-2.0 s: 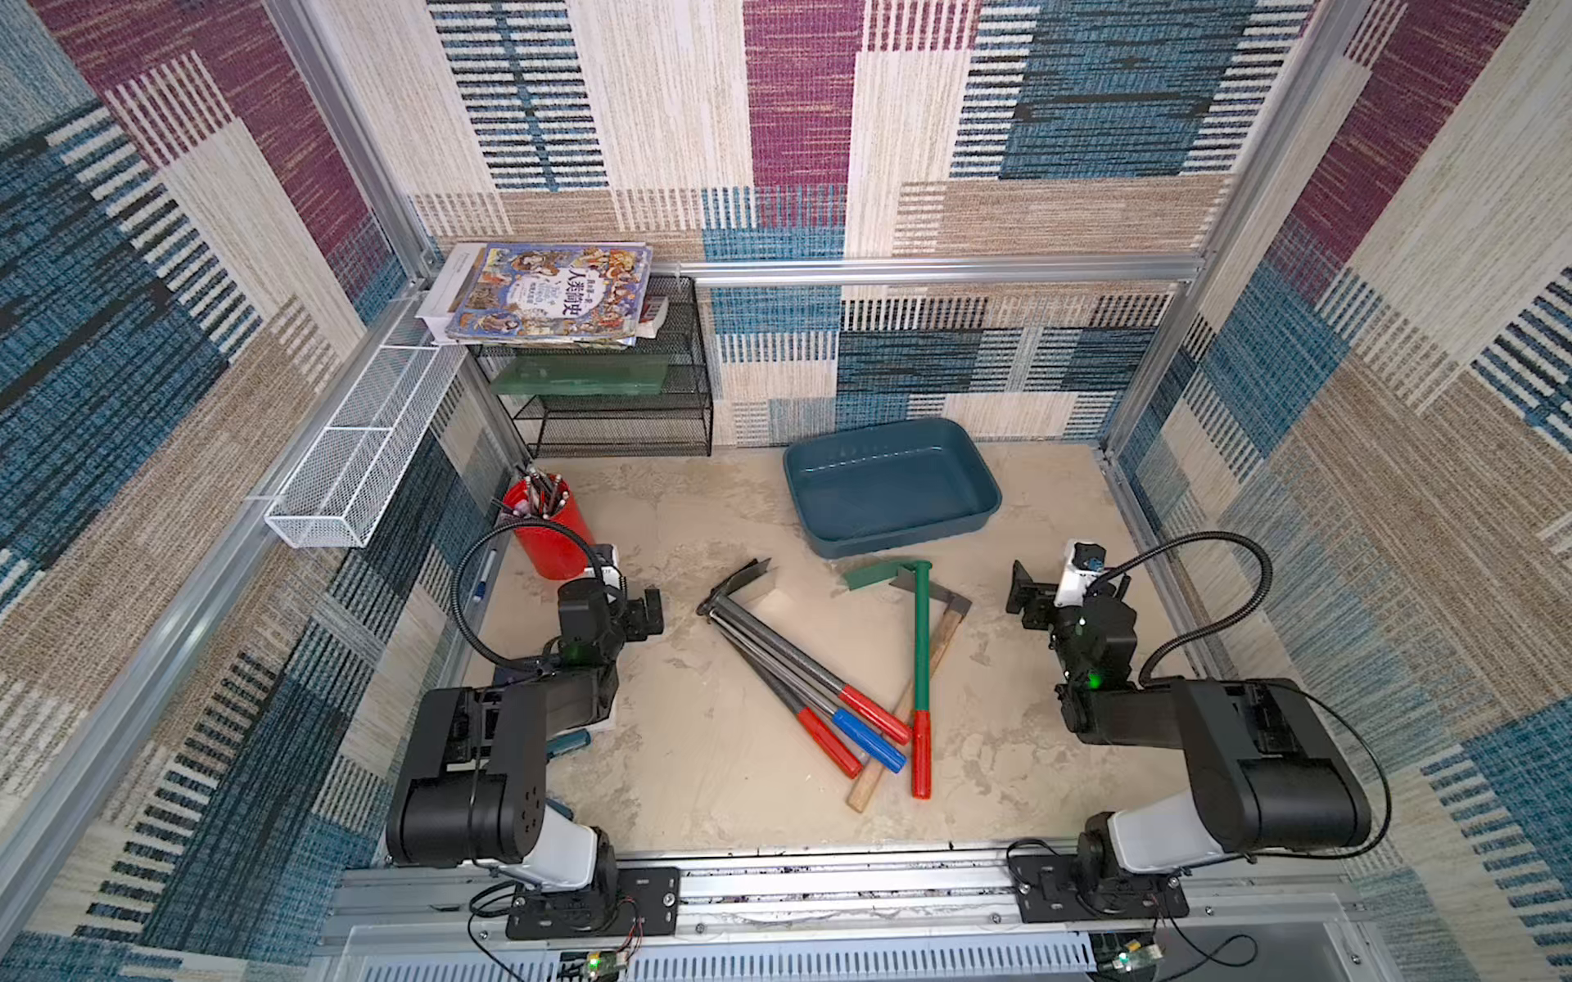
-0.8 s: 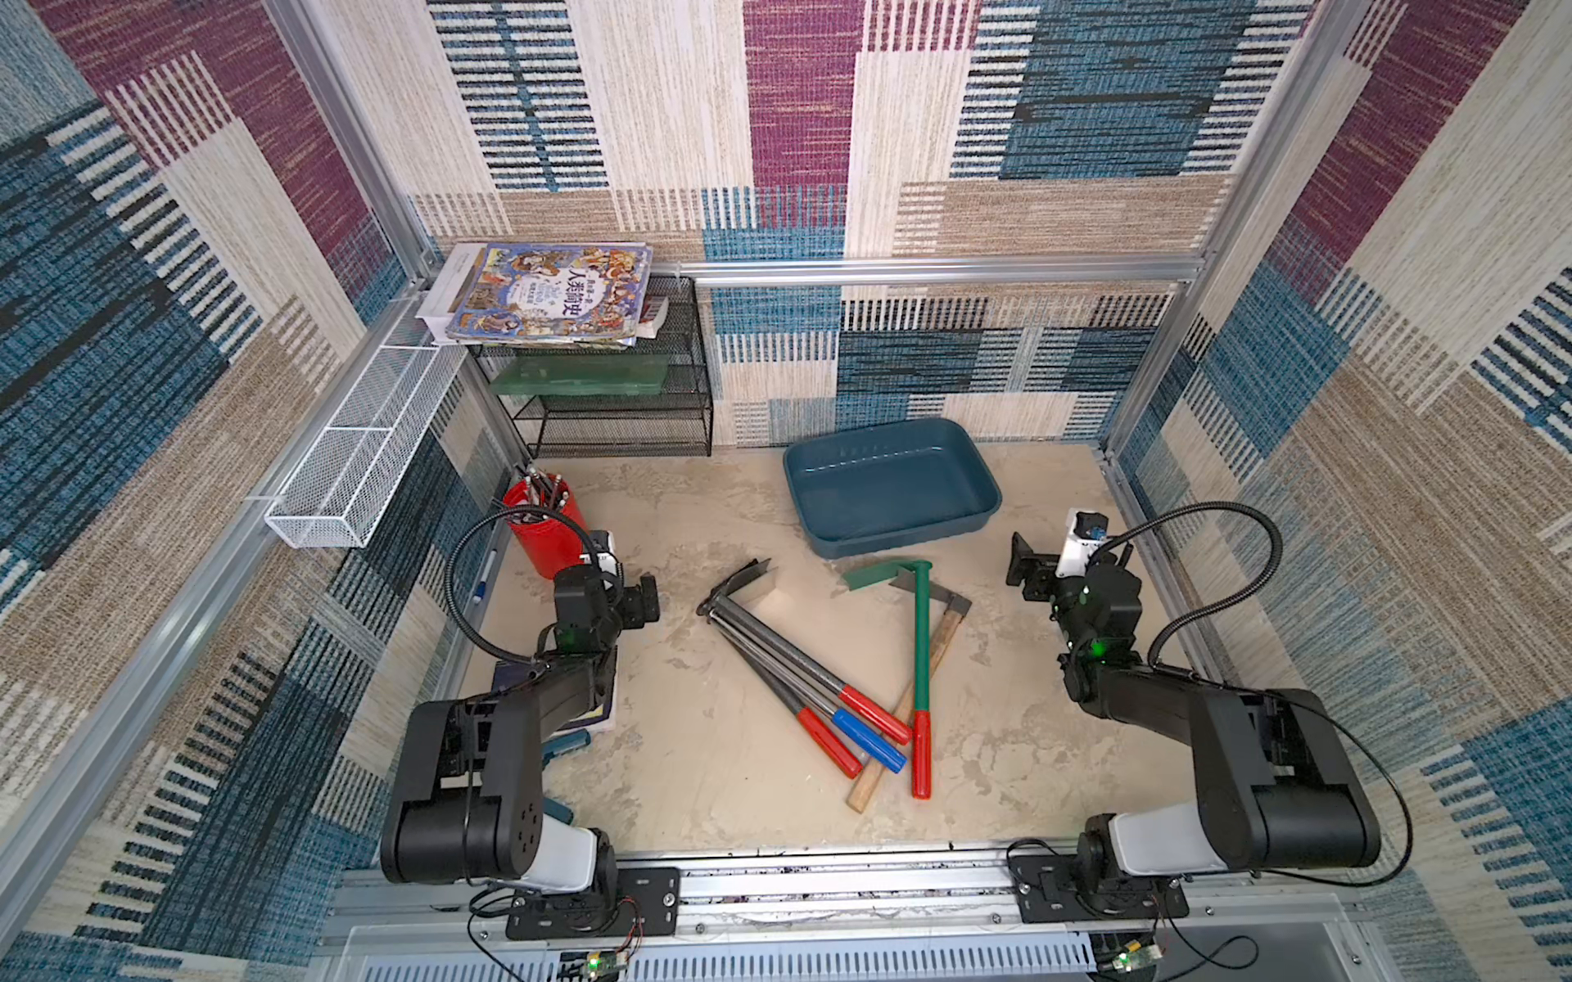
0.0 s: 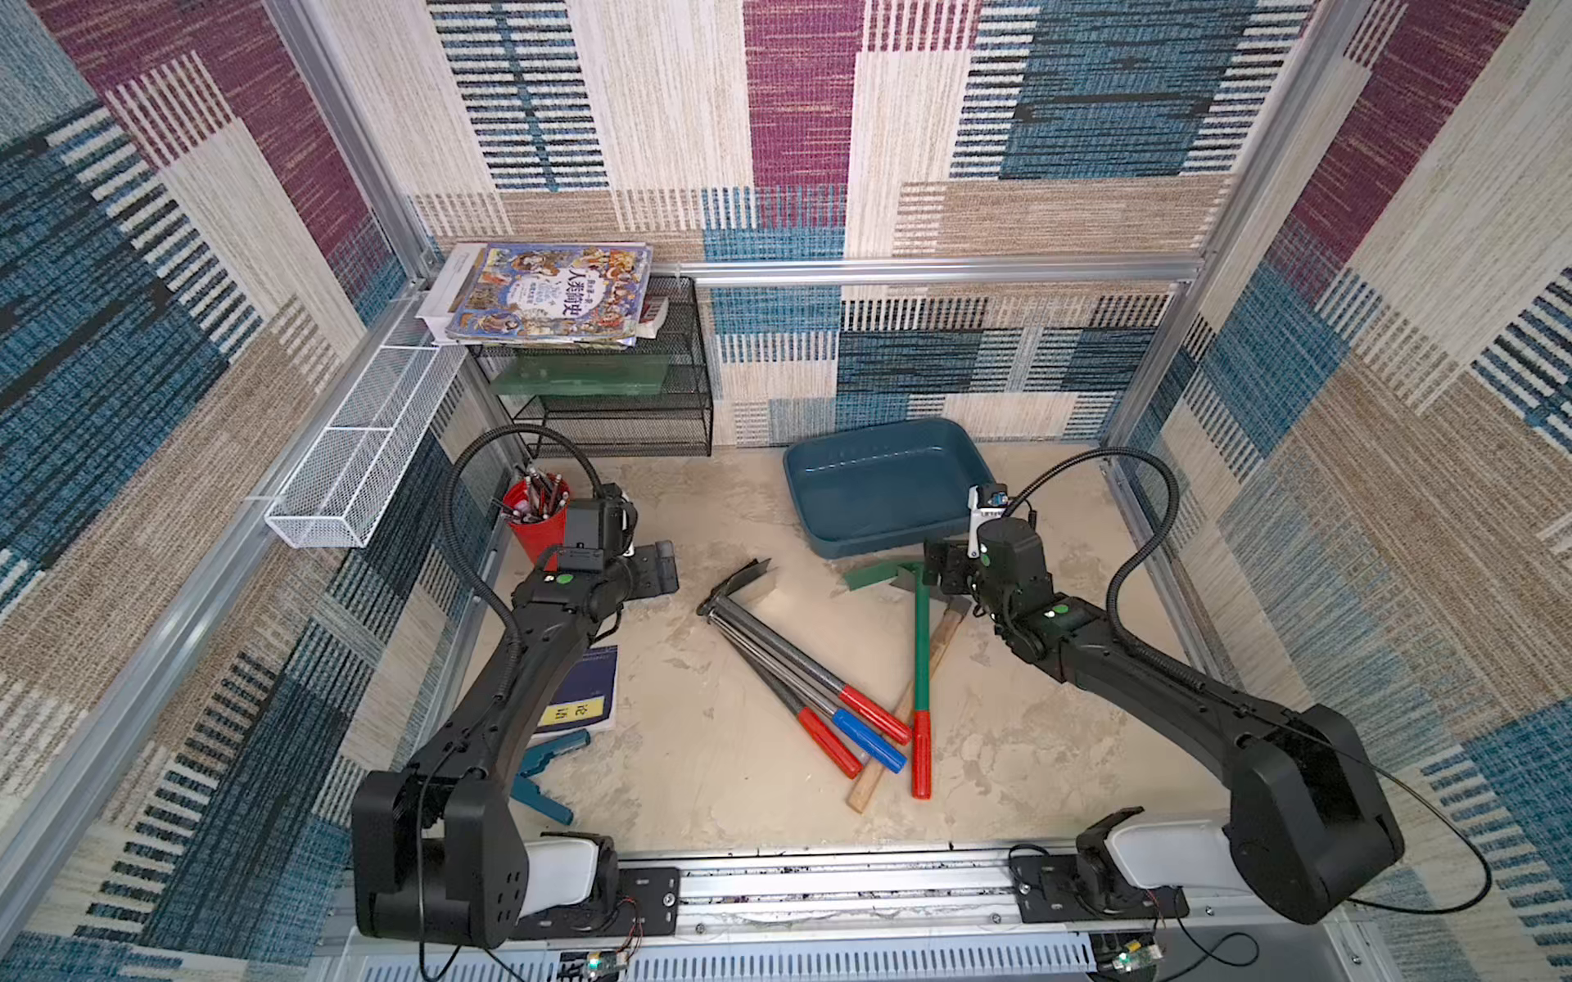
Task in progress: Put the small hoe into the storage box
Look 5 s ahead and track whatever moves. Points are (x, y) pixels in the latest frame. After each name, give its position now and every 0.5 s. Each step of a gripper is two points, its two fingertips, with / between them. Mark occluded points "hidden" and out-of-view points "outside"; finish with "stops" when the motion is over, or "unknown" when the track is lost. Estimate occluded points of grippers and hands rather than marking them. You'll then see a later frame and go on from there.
green hoe with red grip: (914, 665) (914, 665) (914, 665) (914, 665) (914, 665) (914, 665) (914, 663) (916, 651) (919, 619) (908, 554) (884, 508)
robot's left gripper: (611, 570)/(670, 561) (635, 604)/(692, 595) (652, 605)/(709, 595) (672, 601)/(727, 593) (679, 601)/(734, 593) (685, 603)/(740, 596) (691, 606)/(745, 599) stops
robot's right gripper: (926, 542)/(986, 543) (902, 585)/(963, 589) (906, 598)/(948, 604) (897, 604)/(929, 607) (892, 614)/(931, 617) (896, 635)/(931, 637) (909, 636)/(924, 637) (909, 619)/(923, 620) (909, 586)/(924, 585) (897, 527)/(910, 530) (882, 497)/(893, 504)

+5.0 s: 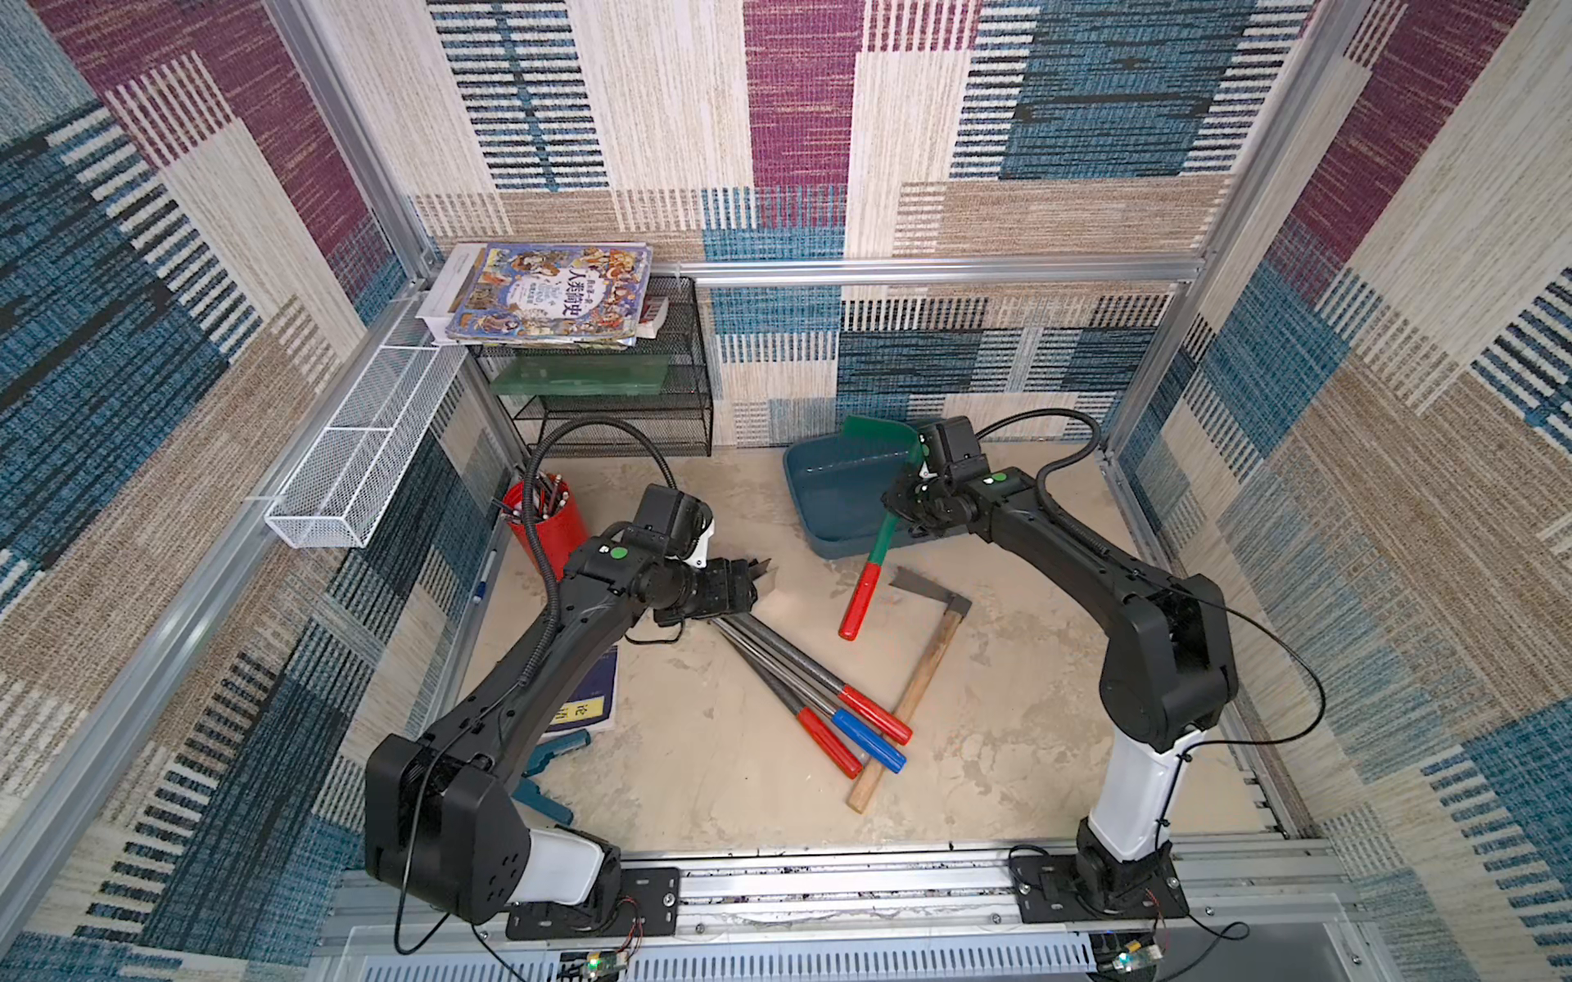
robot's right gripper: (882, 497)/(893, 504) (875, 478)/(883, 489) (887, 481)/(892, 494) (902, 483)/(905, 496) (900, 482)/(902, 494) (901, 485)/(903, 498) (910, 490)/(912, 503) (913, 488)/(915, 504) (910, 480)/(914, 503) (910, 479)/(917, 506) (909, 465)/(921, 490)

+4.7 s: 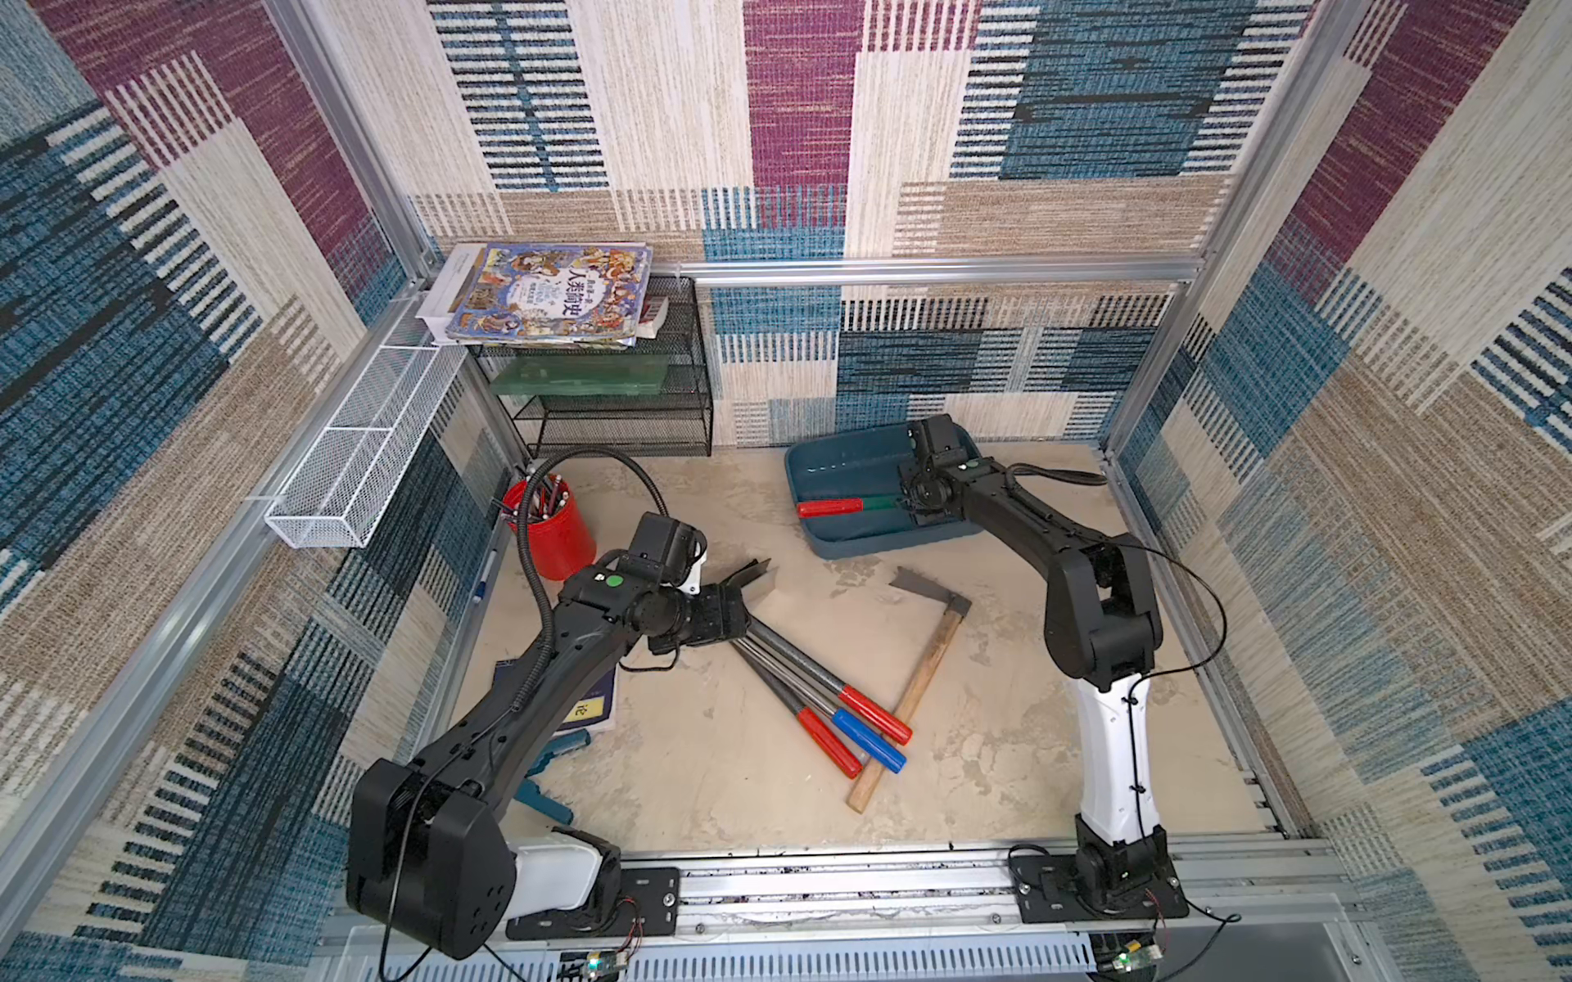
robot's left gripper: (697, 633)/(750, 621) (699, 630)/(752, 617) (700, 625)/(753, 613) (695, 623)/(754, 609) (690, 630)/(750, 616) (677, 642)/(738, 625) (661, 658)/(721, 637) (648, 669)/(708, 644) stops
robot's right gripper: (909, 476)/(917, 502) (905, 460)/(922, 486) (878, 456)/(919, 487) (839, 481)/(894, 494) (808, 538)/(860, 526) (785, 592)/(826, 568) (770, 627)/(800, 602) (755, 639)/(779, 615) stops

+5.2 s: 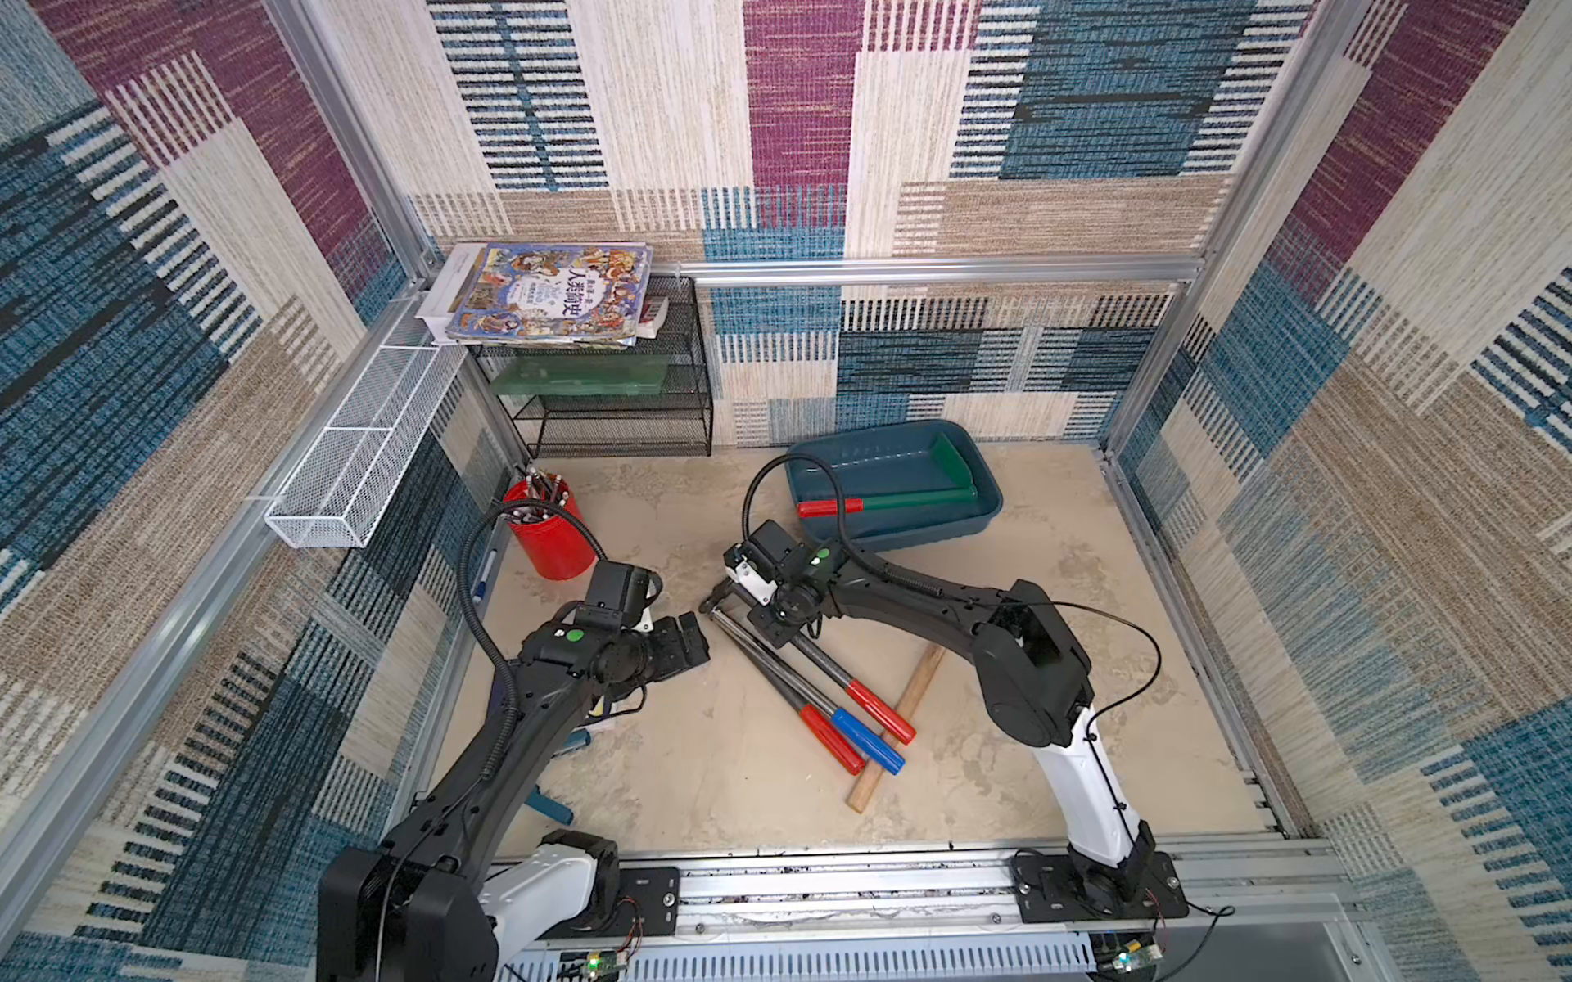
grey hoe with red grip: (808, 648) (811, 638) (808, 627) (812, 609) (819, 587) (835, 552) (851, 523) (868, 509) (884, 496) (899, 486) (901, 484)
robot's left gripper: (648, 671)/(705, 645) (649, 671)/(707, 644) (650, 670)/(707, 643) (651, 668)/(708, 642) (652, 666)/(710, 639) (659, 651)/(717, 630) (671, 640)/(732, 627) (684, 633)/(746, 626) stops
robot's right gripper: (765, 627)/(775, 618) (764, 615)/(774, 605) (755, 601)/(766, 592) (760, 572)/(772, 565) (781, 533)/(795, 530) (815, 491)/(829, 493) (847, 464)/(860, 470) (877, 458)/(888, 467) (902, 462)/(911, 473) (919, 455)/(927, 466) (923, 457)/(931, 468)

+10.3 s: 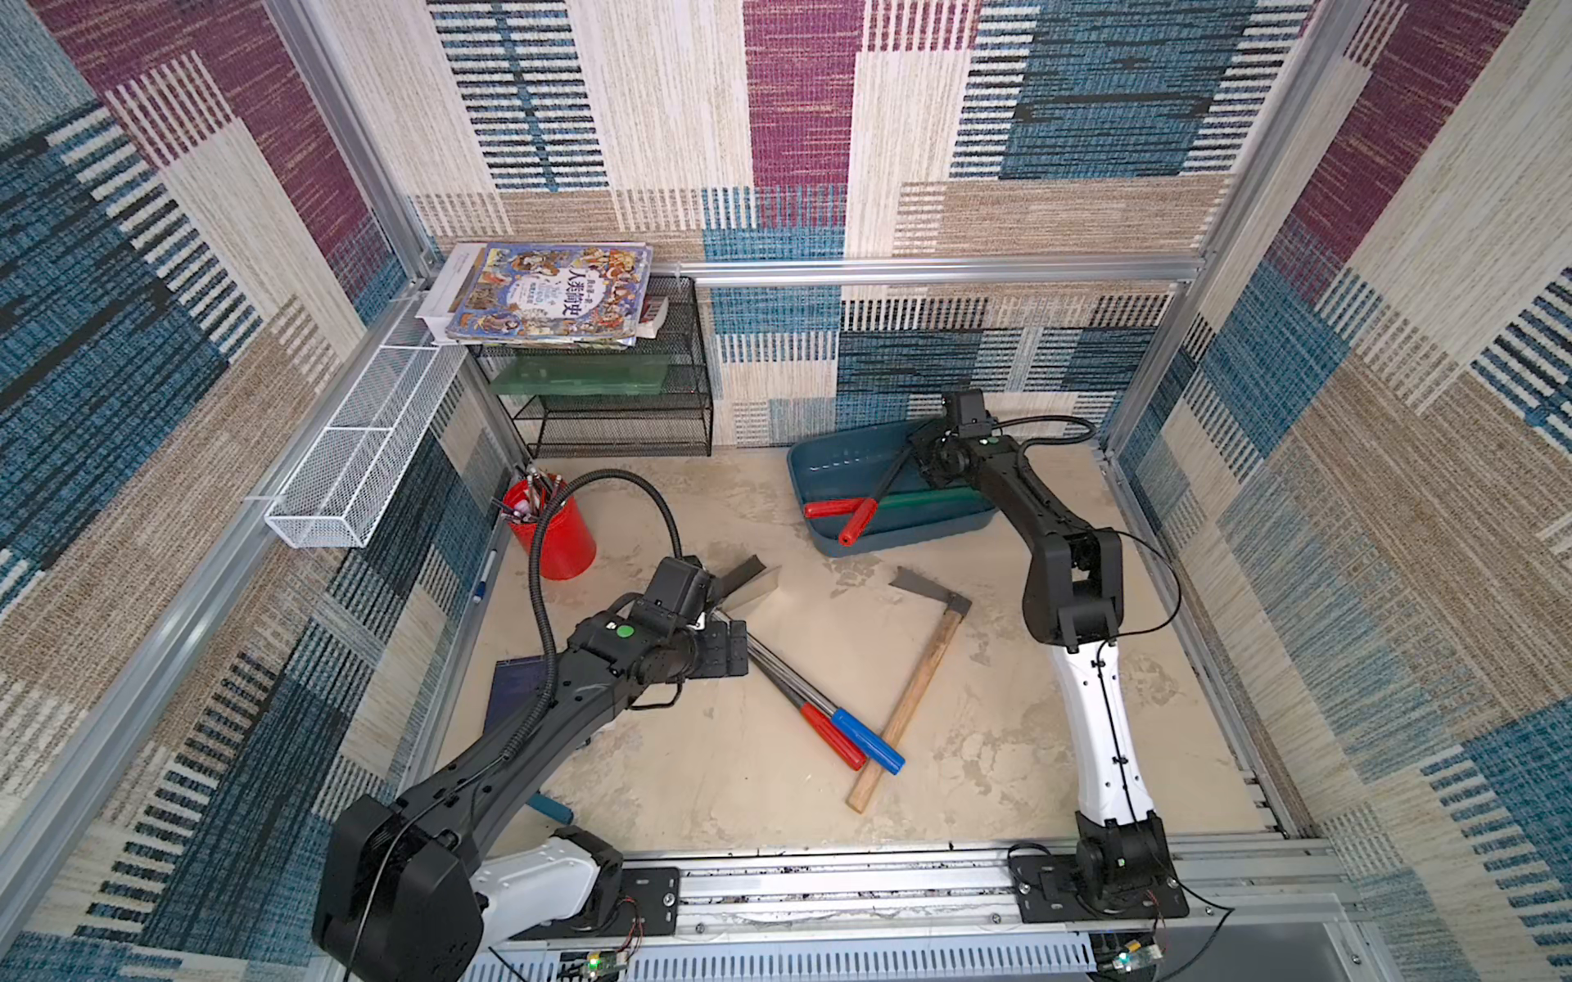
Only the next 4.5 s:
robot's right gripper: (906, 438)/(922, 465) (891, 452)/(911, 475) (889, 457)/(921, 481) (891, 463)/(934, 488) (886, 495)/(936, 511) (856, 542)/(912, 540) (834, 578)/(889, 567) (795, 625)/(841, 602) (765, 651)/(803, 624) (757, 656)/(790, 629)

